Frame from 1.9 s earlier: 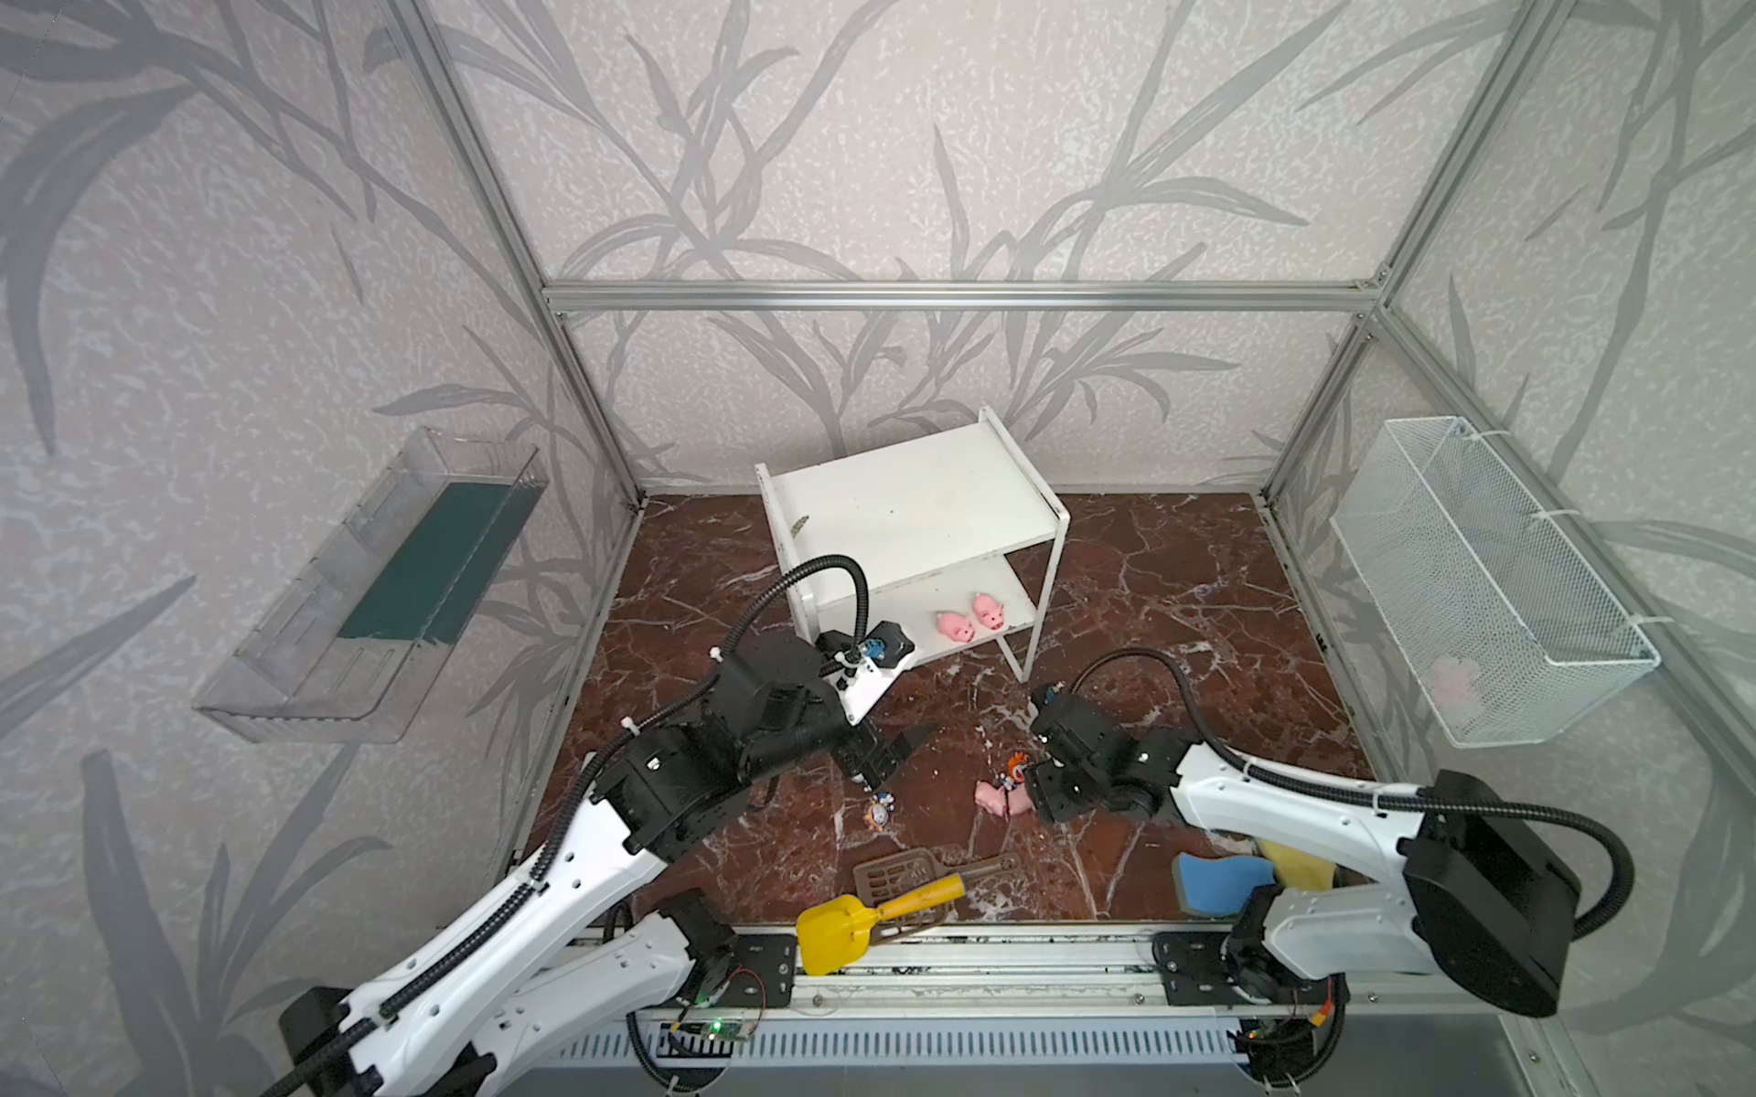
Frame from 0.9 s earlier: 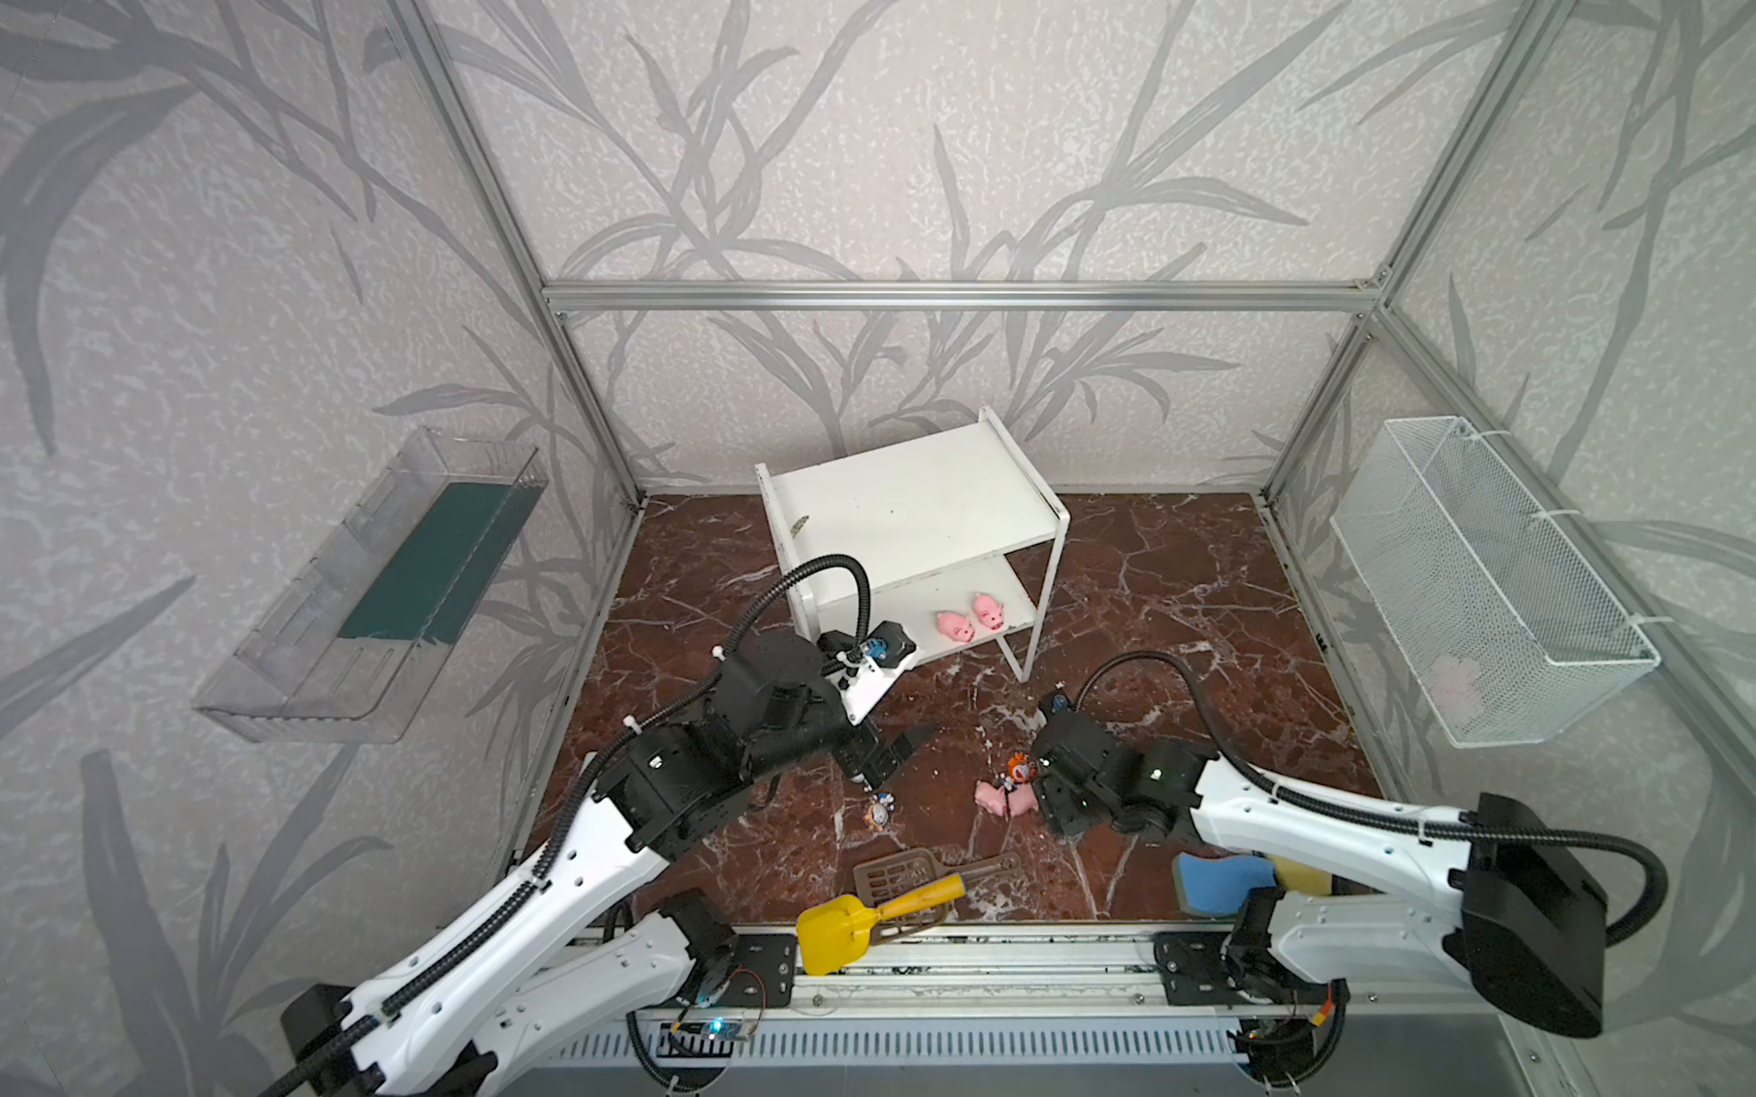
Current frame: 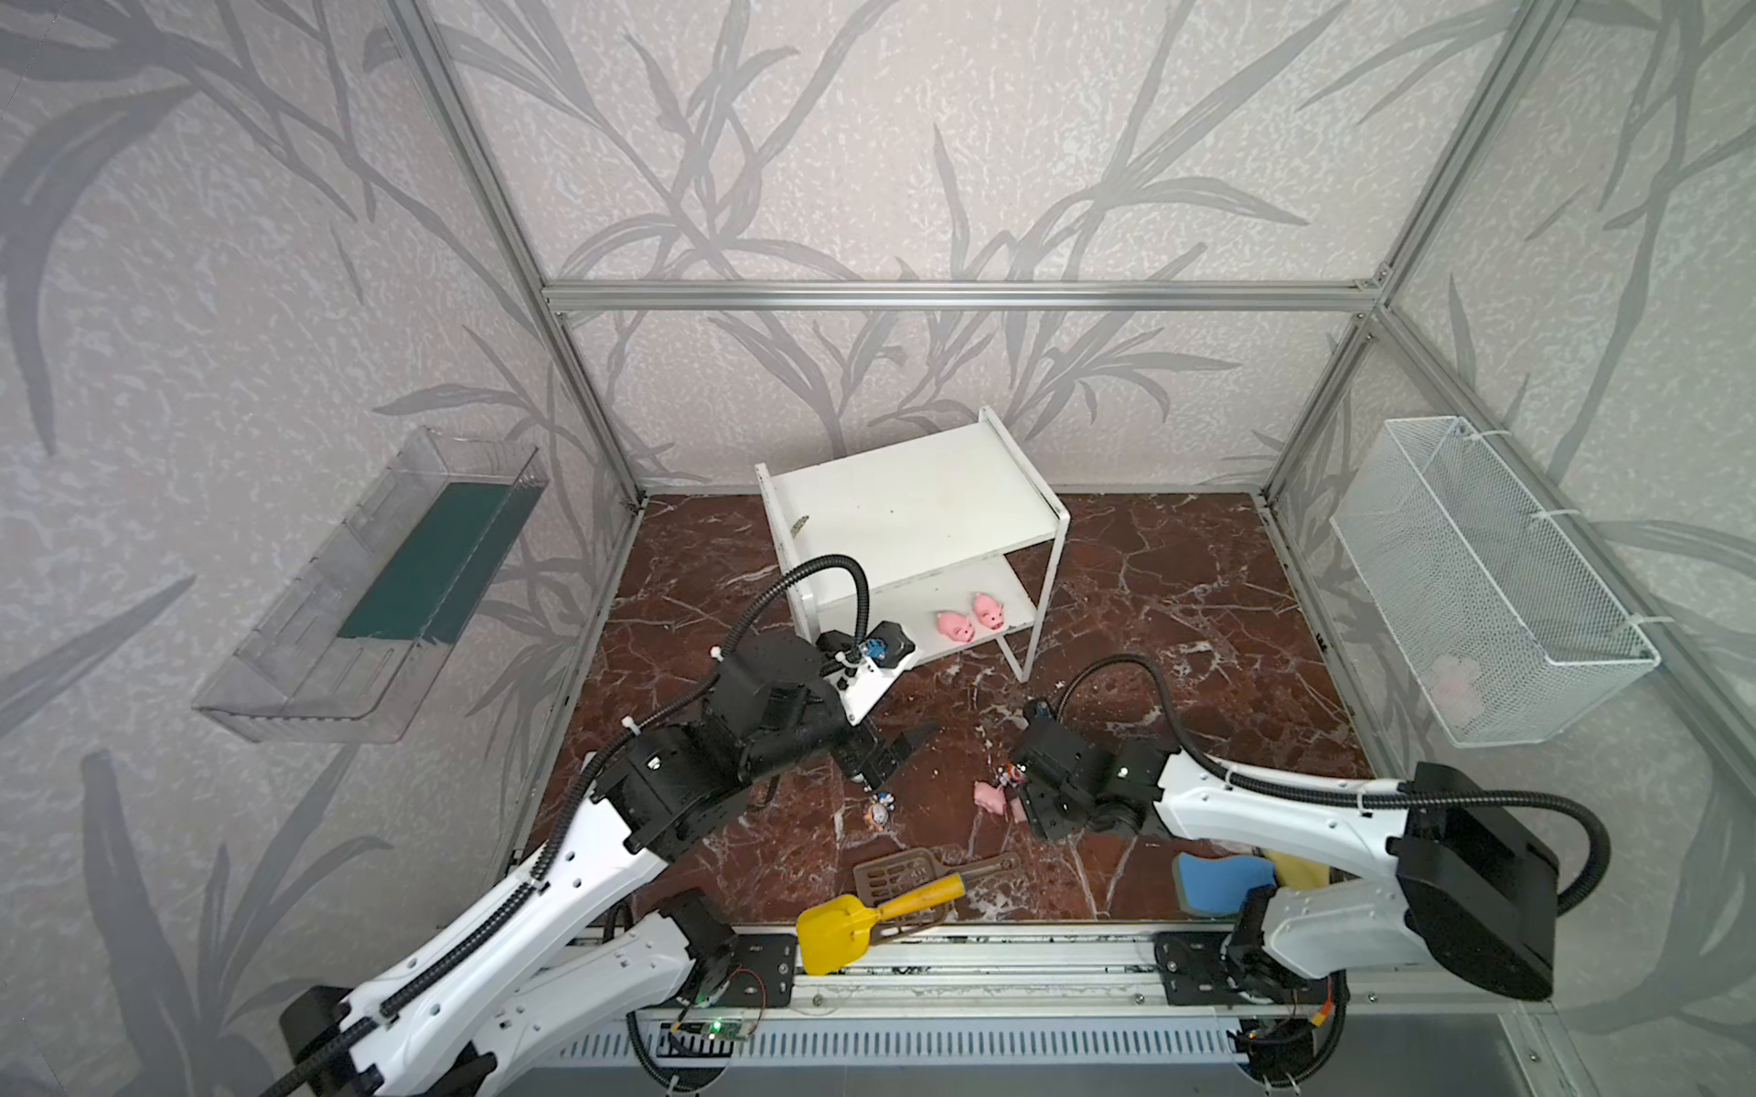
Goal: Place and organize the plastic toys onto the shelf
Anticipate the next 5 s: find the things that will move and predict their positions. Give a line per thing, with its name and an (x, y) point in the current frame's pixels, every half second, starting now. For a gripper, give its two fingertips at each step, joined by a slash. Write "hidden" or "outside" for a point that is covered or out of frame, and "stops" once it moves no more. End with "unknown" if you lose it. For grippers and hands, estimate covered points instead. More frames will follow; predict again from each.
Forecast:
pink toy pig: (1023, 806) (1037, 809) (1037, 812) (1045, 820) (1062, 828) (1063, 828) (1064, 828) hidden hidden (1079, 826) (1076, 828)
robot's right gripper: (1033, 806)/(1079, 786) (1065, 820)/(1112, 798) (1036, 801)/(1082, 780) (1049, 810)/(1097, 791) (1079, 830)/(1128, 811) (1079, 811)/(1130, 793) (1059, 804)/(1109, 788) (1069, 799)/(1121, 787) (1095, 813)/(1148, 800) (1101, 821)/(1154, 806) (1087, 833)/(1139, 815)

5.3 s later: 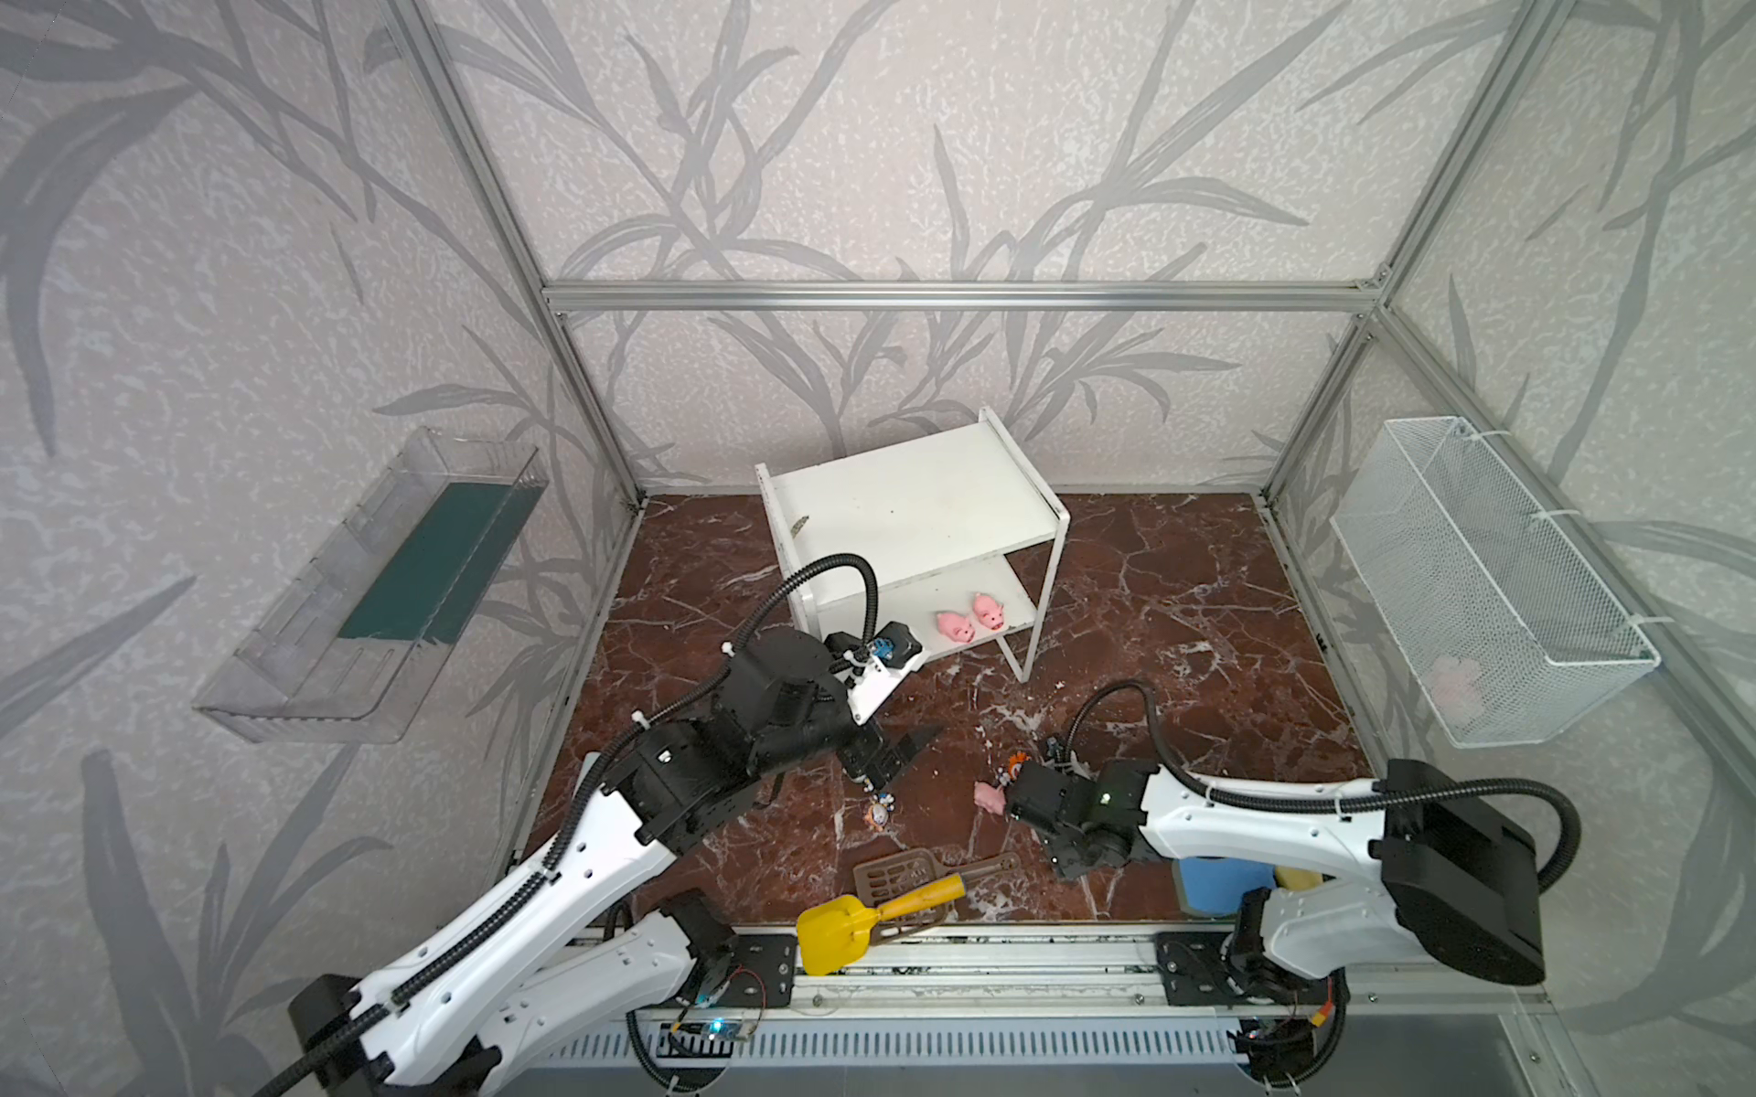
pink toy pig: hidden (1040, 825) (1039, 829) (1036, 845) (1040, 845) hidden hidden hidden hidden hidden (962, 703)
robot's left gripper: (895, 656)/(941, 728) (895, 656)/(941, 728) (895, 655)/(941, 727) (893, 655)/(940, 727) (893, 655)/(940, 727) (894, 655)/(940, 727) (893, 655)/(940, 727) (894, 655)/(940, 727) (894, 655)/(941, 727) (887, 654)/(935, 726) (850, 662)/(904, 735)
robot's right gripper: (1060, 845)/(1110, 823) (1043, 804)/(1095, 785) (1047, 791)/(1096, 772) (1044, 819)/(1091, 791) (1050, 831)/(1091, 800) (1027, 860)/(1057, 829) (1033, 855)/(1050, 838) (1033, 863)/(1056, 840) (1036, 857)/(1049, 845) (1014, 805)/(1028, 793) (958, 713)/(974, 702)

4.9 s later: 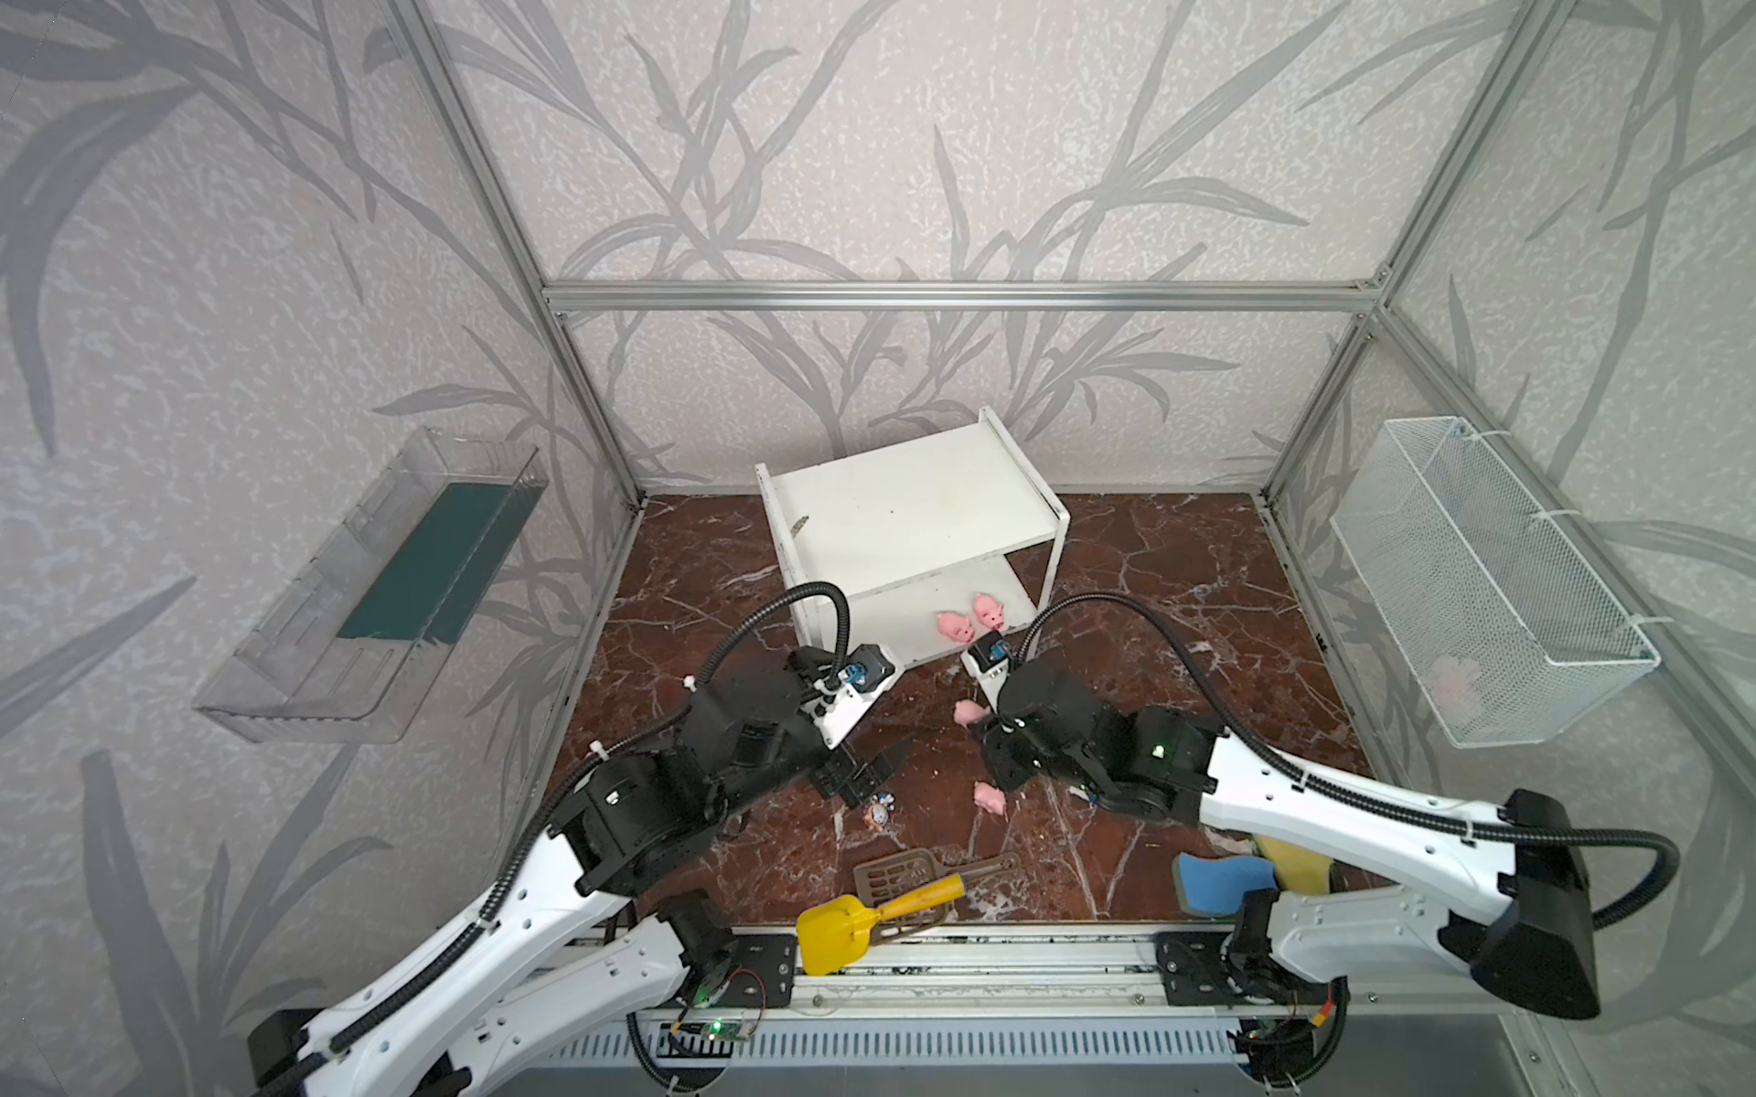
pink toy pig: (971, 713) (936, 671) (922, 647) stops
robot's left gripper: (859, 661)/(911, 735) (831, 677)/(887, 748) (827, 679)/(884, 749) (826, 680)/(883, 750) (826, 679)/(883, 750) (828, 679)/(885, 749) (830, 678)/(887, 748) (835, 678)/(890, 747) (835, 679)/(891, 747) (835, 679)/(890, 747) (851, 686)/(902, 756)
robot's right gripper: (969, 727)/(985, 716) (931, 684)/(948, 675) (918, 657)/(937, 650) (917, 648)/(937, 642) (914, 645)/(936, 639) (920, 647)/(952, 640) (976, 670)/(1025, 658) (1021, 779)/(1066, 761) (1012, 801)/(1055, 782) (1006, 793)/(1048, 775) (988, 796)/(1029, 776)

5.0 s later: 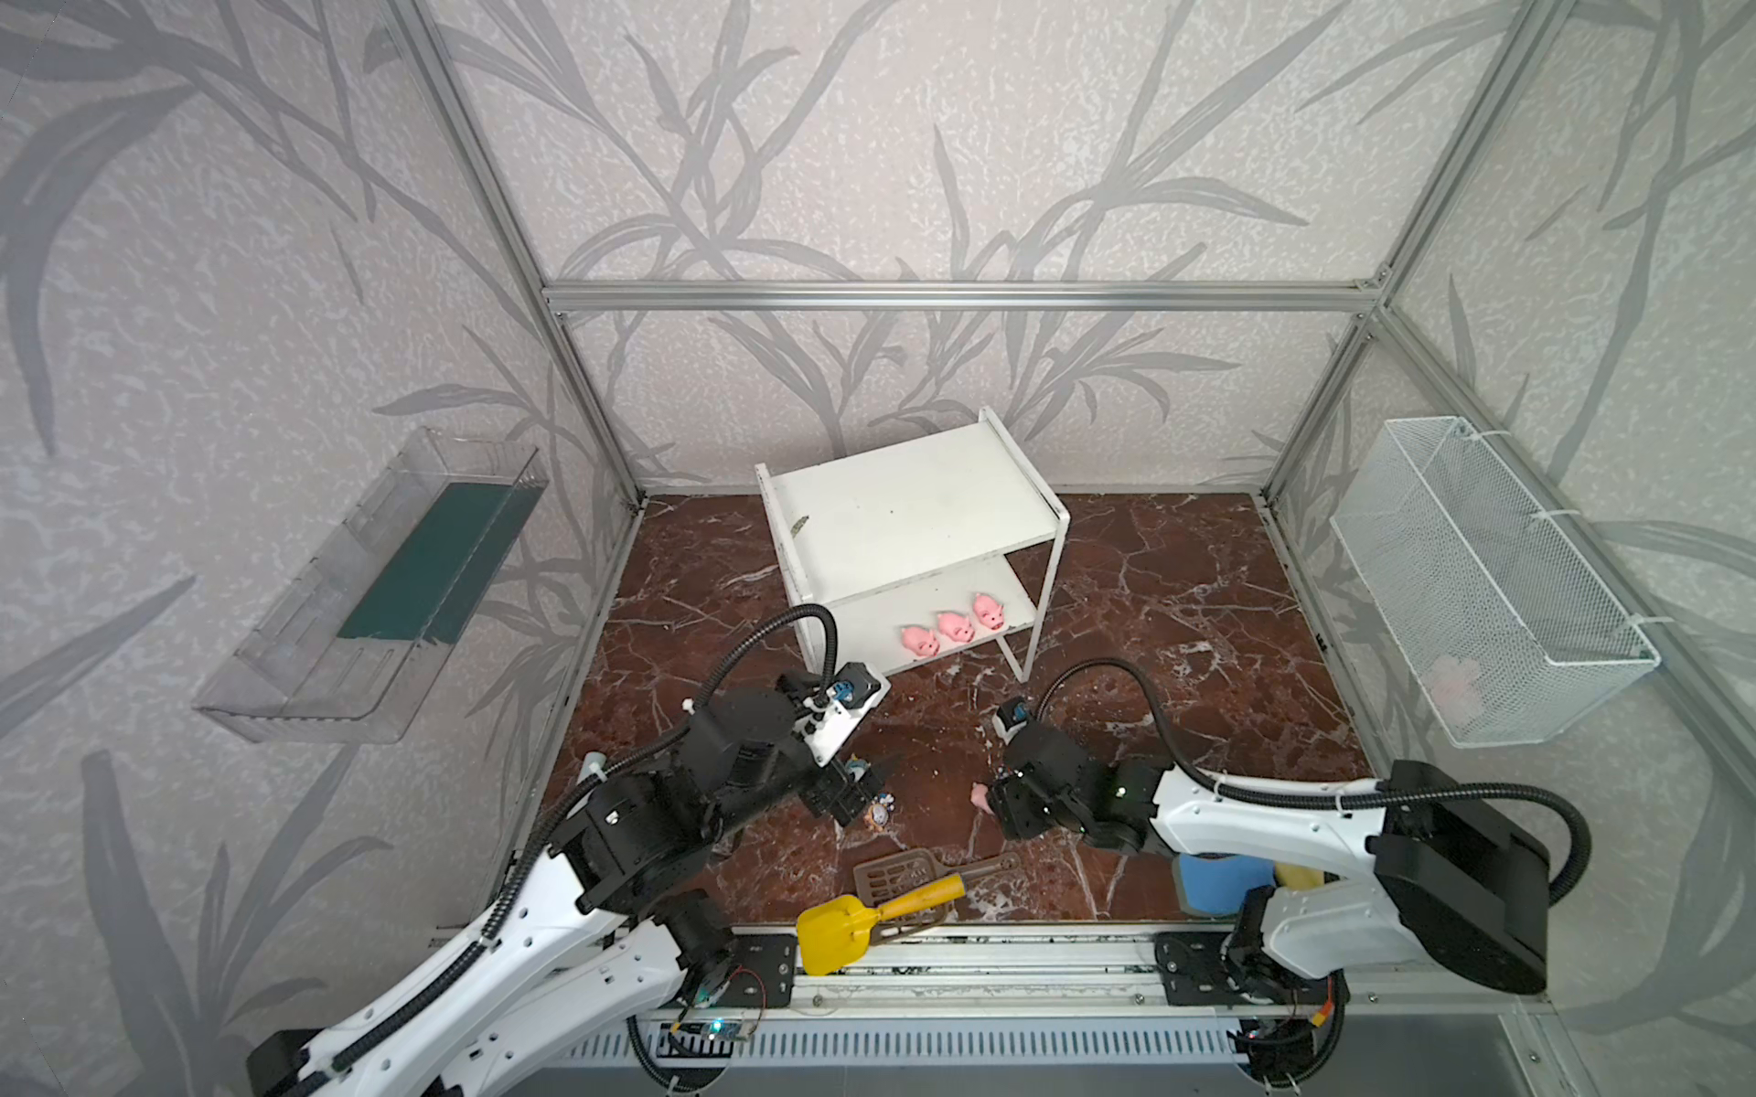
pink toy pig: (985, 798) (977, 812) (979, 809) (979, 812) (977, 794) (947, 726) (907, 679) (883, 656) stops
robot's left gripper: (849, 686)/(901, 755) (857, 690)/(907, 759) (857, 691)/(907, 760) (857, 691)/(907, 760) (849, 695)/(901, 762) (793, 691)/(860, 744) stops
robot's right gripper: (990, 796)/(1031, 776) (976, 820)/(1015, 795) (972, 818)/(1000, 798) (976, 828)/(994, 812) (978, 811)/(988, 801) (946, 740)/(958, 730) (902, 694)/(915, 686) (875, 670)/(890, 663) (869, 661)/(886, 655) (868, 658)/(893, 649) (883, 662)/(913, 651)

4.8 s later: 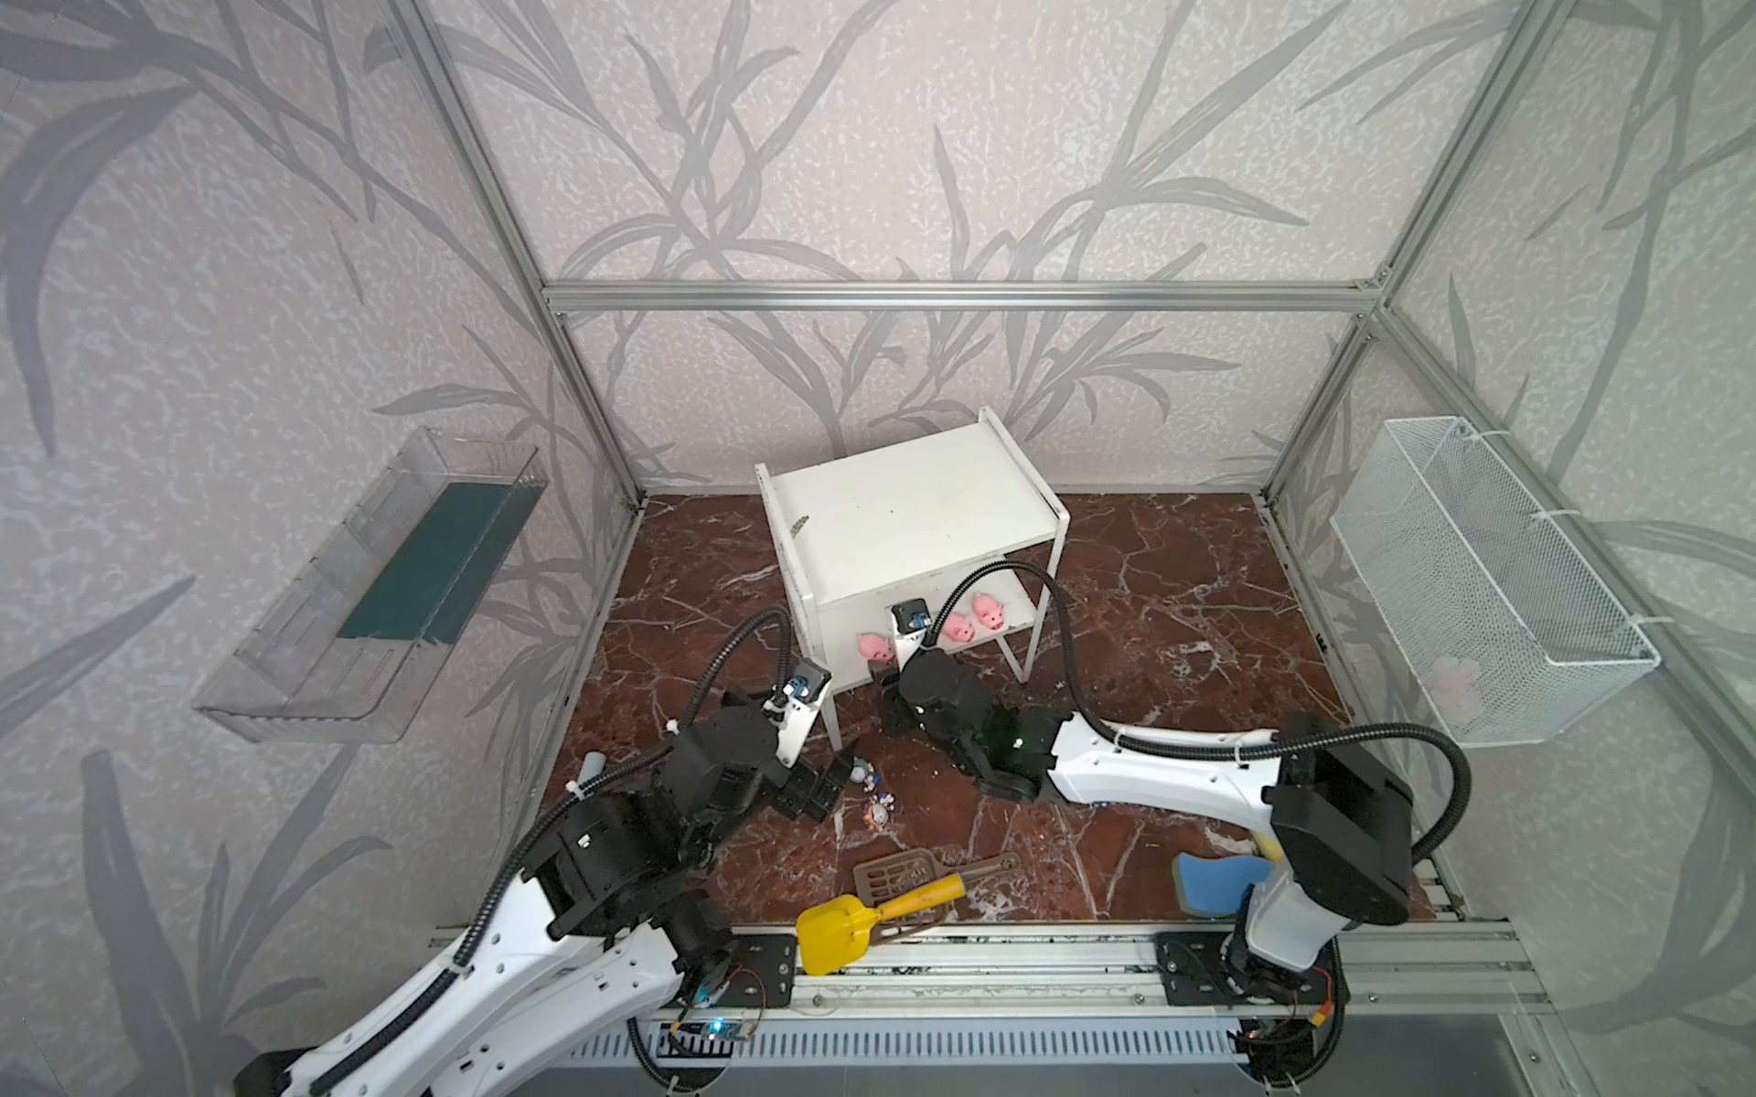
blue and white figurine: hidden (1092, 795) hidden hidden (1092, 795) (1082, 785) (1080, 779) (1085, 783) (1082, 778) (1074, 767) (1066, 756)
robot's left gripper: (789, 692)/(857, 743) (790, 693)/(857, 743) (808, 701)/(872, 755) (855, 729)/(910, 787) (931, 751)/(979, 818) (978, 772)/(1023, 843) stops
robot's right gripper: (871, 661)/(898, 650) (954, 676)/(996, 656) (1022, 769)/(1082, 739) (1076, 770)/(1132, 771) (1112, 785)/(1142, 792) (1088, 768)/(1104, 772) (1084, 760)/(1092, 761) (1093, 767)/(1103, 767) (1089, 772)/(1106, 774) (1056, 754)/(1083, 760) (1042, 741)/(1070, 748)

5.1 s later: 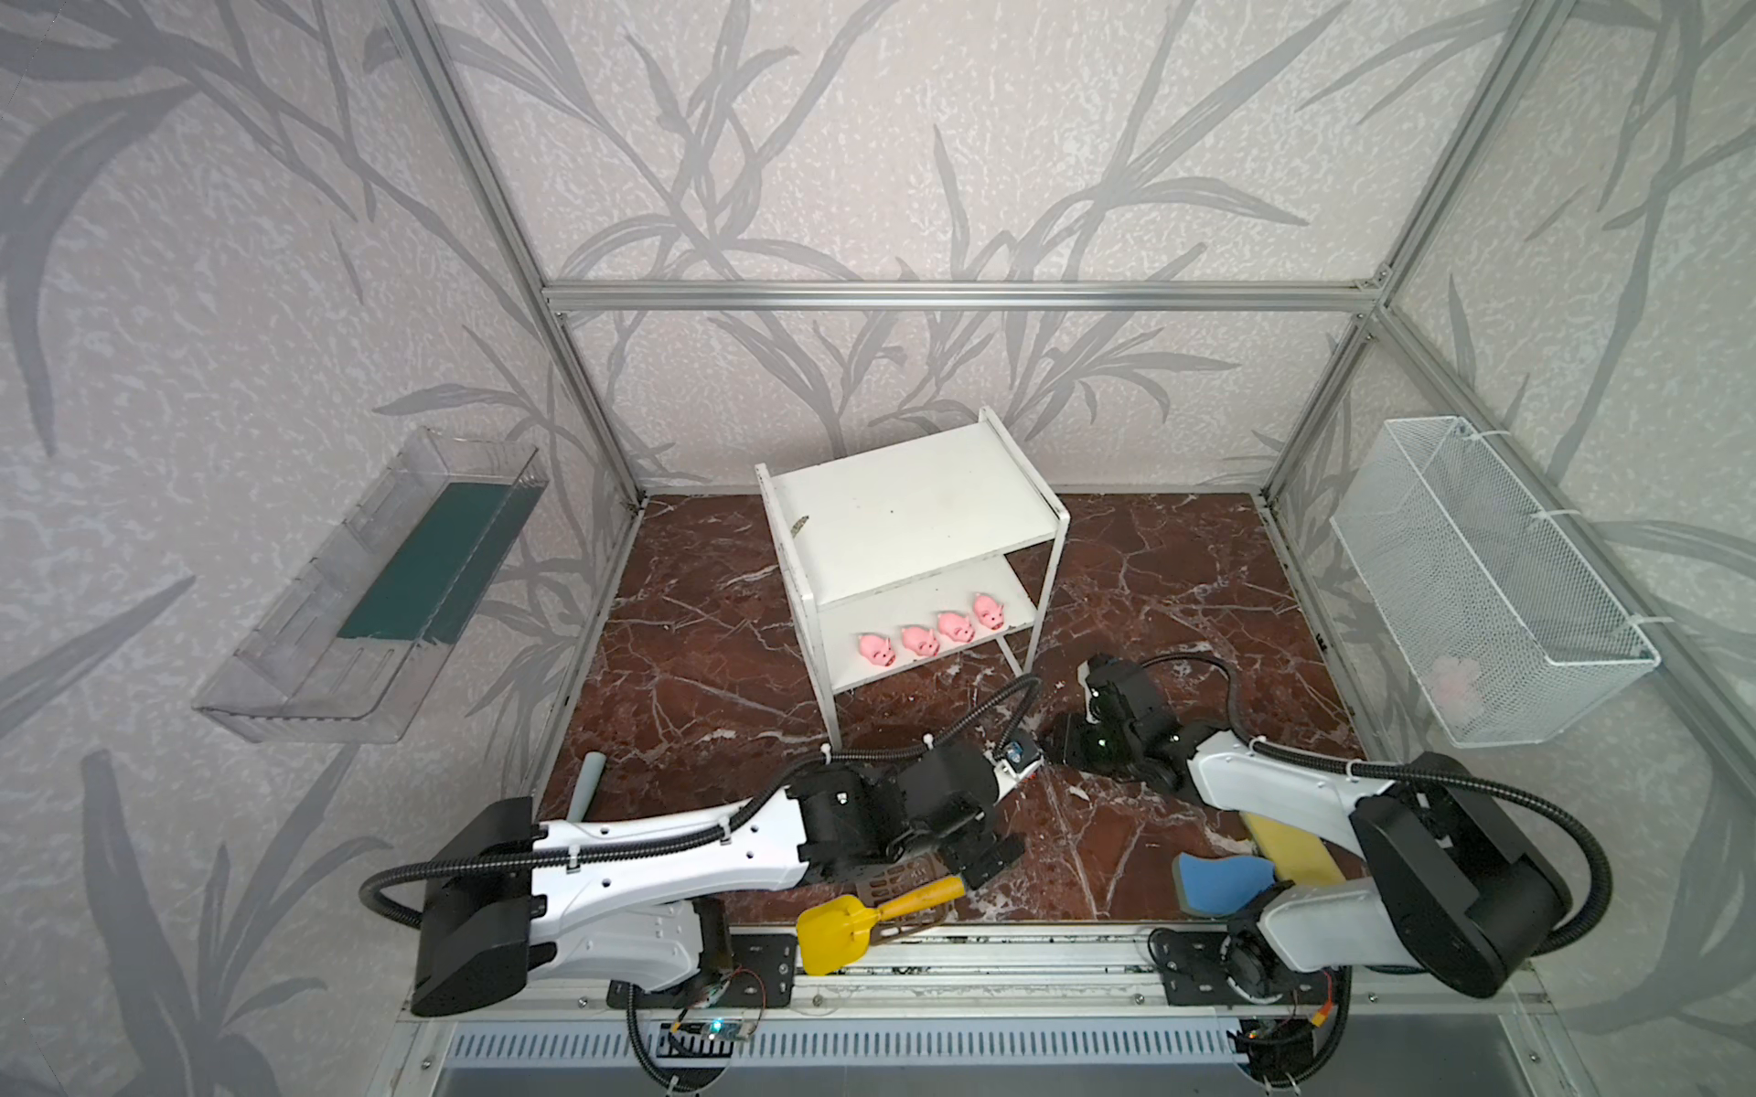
blue and white figurine: (1064, 754) (1056, 754) (1051, 754) (1054, 754) (1072, 759) hidden hidden (1067, 847) stops
robot's left gripper: (979, 763)/(1024, 835) (978, 762)/(1024, 834) (979, 762)/(1025, 834) (977, 762)/(1023, 835) (979, 767)/(1023, 840) (983, 768)/(1027, 842) (962, 770)/(1004, 846) (940, 751)/(988, 824) stops
robot's right gripper: (1040, 739)/(1067, 746) (1057, 744)/(1078, 748) (1062, 751)/(1093, 755) (1039, 746)/(1060, 748) (1068, 753)/(1083, 754) (1107, 790)/(1126, 788) (1049, 854)/(1083, 834) (1064, 834)/(1104, 821) (1077, 874)/(1118, 862) (1089, 837)/(1130, 835) (1077, 842)/(1116, 833)

